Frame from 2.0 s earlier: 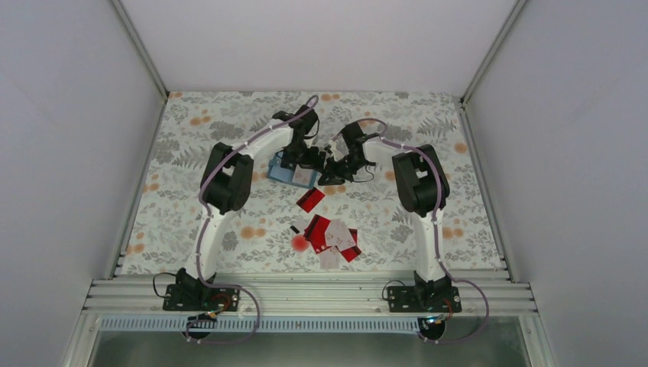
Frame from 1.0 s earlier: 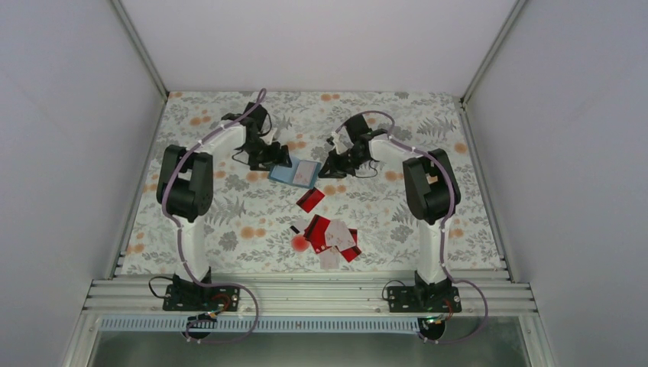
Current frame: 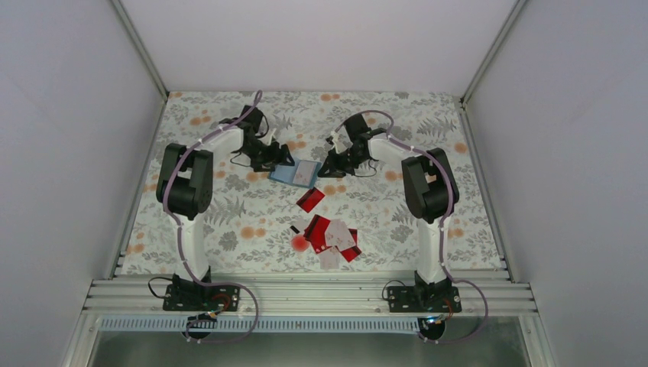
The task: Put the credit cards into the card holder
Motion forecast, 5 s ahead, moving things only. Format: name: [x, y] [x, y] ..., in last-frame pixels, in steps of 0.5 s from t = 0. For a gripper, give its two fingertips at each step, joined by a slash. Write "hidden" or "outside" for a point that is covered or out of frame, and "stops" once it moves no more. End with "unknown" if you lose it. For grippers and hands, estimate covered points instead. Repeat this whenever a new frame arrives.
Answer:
robot's left gripper: [274, 169]/[294, 164] [279, 170]/[297, 164] [288, 164]/[306, 159] [300, 164]/[317, 161] [282, 161]/[303, 159] [285, 169]/[304, 167] [288, 166]/[306, 164] [296, 168]/[314, 166] [313, 170]/[329, 169] [316, 177]/[332, 174] [318, 173]/[336, 172]
robot's right gripper: [319, 175]/[320, 175] [319, 176]/[320, 176] [319, 176]/[320, 176] [321, 177]/[321, 177] [324, 181]/[325, 181] [323, 177]/[323, 177] [322, 179]/[323, 179] [321, 181]/[322, 181] [321, 181]/[322, 181] [331, 177]/[332, 177] [343, 176]/[345, 176]

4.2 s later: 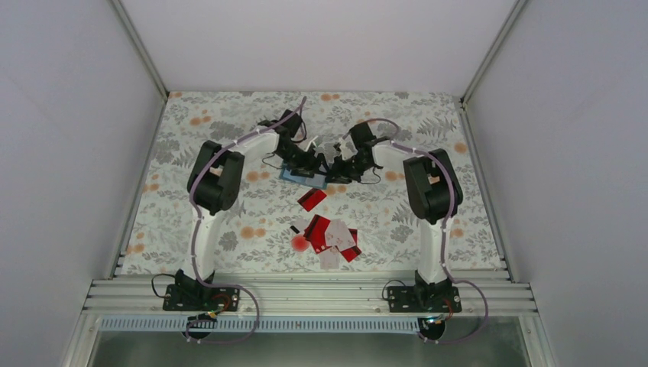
robot's left gripper: [314, 176]/[330, 174] [319, 175]/[336, 173] [316, 166]/[335, 166] [315, 160]/[334, 161] [295, 162]/[317, 163] [273, 181]/[299, 187] [282, 199]/[307, 212] [301, 228]/[327, 244] [308, 228]/[330, 243] [305, 230]/[322, 241] [307, 230]/[320, 239]
robot's right gripper: [327, 180]/[327, 181] [340, 174]/[341, 174] [347, 176]/[353, 177] [348, 191]/[362, 193] [346, 201]/[360, 203] [333, 226]/[356, 224] [339, 213]/[370, 217] [353, 207]/[383, 213] stops

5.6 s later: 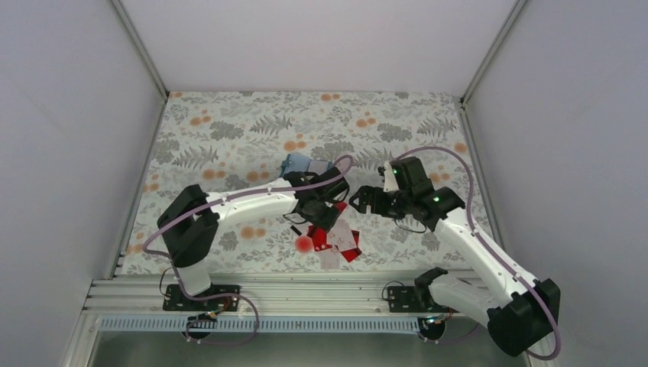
red card with black stripe: [335, 212] [348, 198] [355, 192] [361, 187] [361, 186] [359, 179] [355, 177] [351, 164] [350, 150] [343, 142] [313, 132]
robot's left gripper: [320, 217]/[333, 225] [336, 206]/[350, 212] [345, 199]/[359, 204] [348, 199]/[361, 203] [348, 197]/[362, 202] [345, 195]/[364, 200] [332, 171]/[362, 180] [308, 141]/[323, 145] [333, 140]/[341, 143] [342, 141]/[344, 142] [332, 133]/[332, 133]
robot's right gripper: [350, 201]/[376, 205] [356, 186]/[368, 195] [355, 188]/[361, 194] [355, 188]/[358, 191] [356, 188]/[356, 188] [354, 183]/[354, 183] [350, 177]/[350, 177] [350, 154]/[350, 154] [349, 147]/[349, 147] [348, 145]/[348, 145] [345, 136]/[343, 142]

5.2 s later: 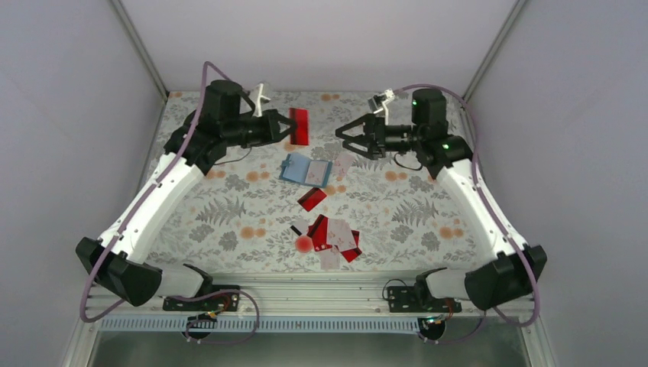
red card with black stripe: [299, 127] [272, 143] [254, 161] [239, 175] [242, 172] [252, 169] [277, 162] [296, 160] [301, 166] stops
robot's left gripper: [296, 126]/[296, 126] [256, 144]/[256, 144] [236, 172]/[237, 172] [236, 173]/[236, 173] [239, 170]/[239, 170] [248, 168]/[248, 168] [273, 155]/[273, 155] [295, 158]/[296, 158] [301, 166]/[302, 165] stops
robot's right gripper: [336, 133]/[343, 145] [297, 154]/[326, 159] [284, 176]/[313, 173] [289, 173]/[316, 167] [300, 177]/[326, 170] [318, 170]/[339, 167] [324, 168]/[344, 167] [326, 172]/[345, 172] stops

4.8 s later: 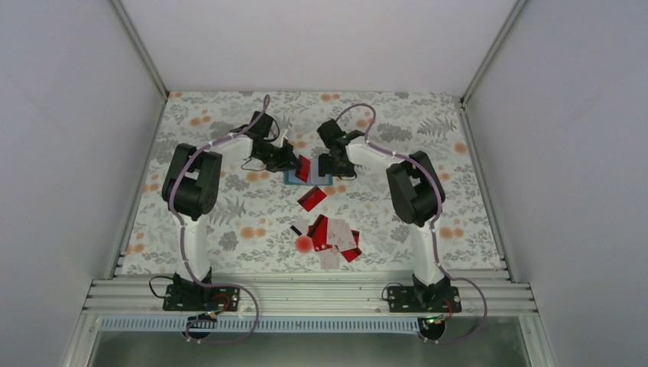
red card with black stripe: [303, 169] [304, 171] [305, 171] [307, 170] [309, 170] [311, 170] [313, 170] [314, 171] stops
robot's left gripper: [301, 167]/[301, 167] [302, 171]/[303, 171] [304, 170]/[304, 169] [306, 167]/[307, 167] [308, 167]/[308, 167] [310, 168]/[310, 168] [313, 169]/[313, 169] [313, 170]/[314, 170] [314, 170]/[315, 170] [317, 171]/[317, 171] [317, 174]/[321, 173]
robot's right gripper: [324, 173]/[343, 173] [325, 173]/[343, 174] [325, 174]/[343, 174] [325, 174]/[343, 174] [325, 174]/[343, 174] [335, 182]/[348, 182] stops

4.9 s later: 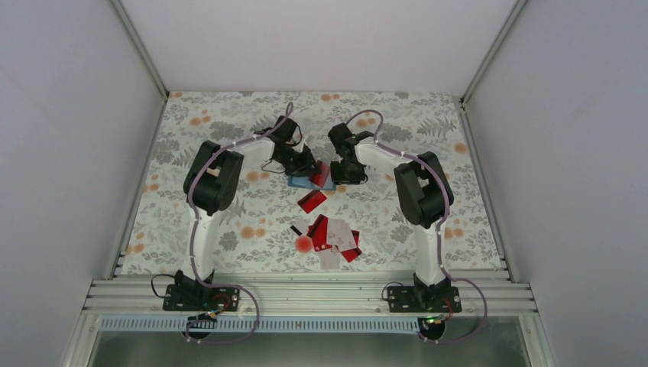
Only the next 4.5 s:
blue card holder: [312, 175] [311, 175] [308, 175] [306, 175] [301, 175] [296, 175] stops
red card with black stripe: [319, 173] [318, 173] [315, 174] [312, 174] [308, 173] [303, 175] [298, 176] [300, 178] stops
robot's left gripper: [317, 174]/[321, 173] [315, 174]/[318, 173] [312, 175]/[322, 170] [310, 177]/[327, 171] [304, 178]/[330, 171] [297, 176]/[325, 174] [290, 175]/[318, 180] [292, 175]/[318, 181] stops
robot's right gripper: [338, 183]/[347, 183] [337, 183]/[346, 182] [335, 182]/[343, 182] [332, 181]/[340, 181] [330, 180]/[338, 180] [329, 180]/[336, 181] [326, 182]/[334, 182] stops

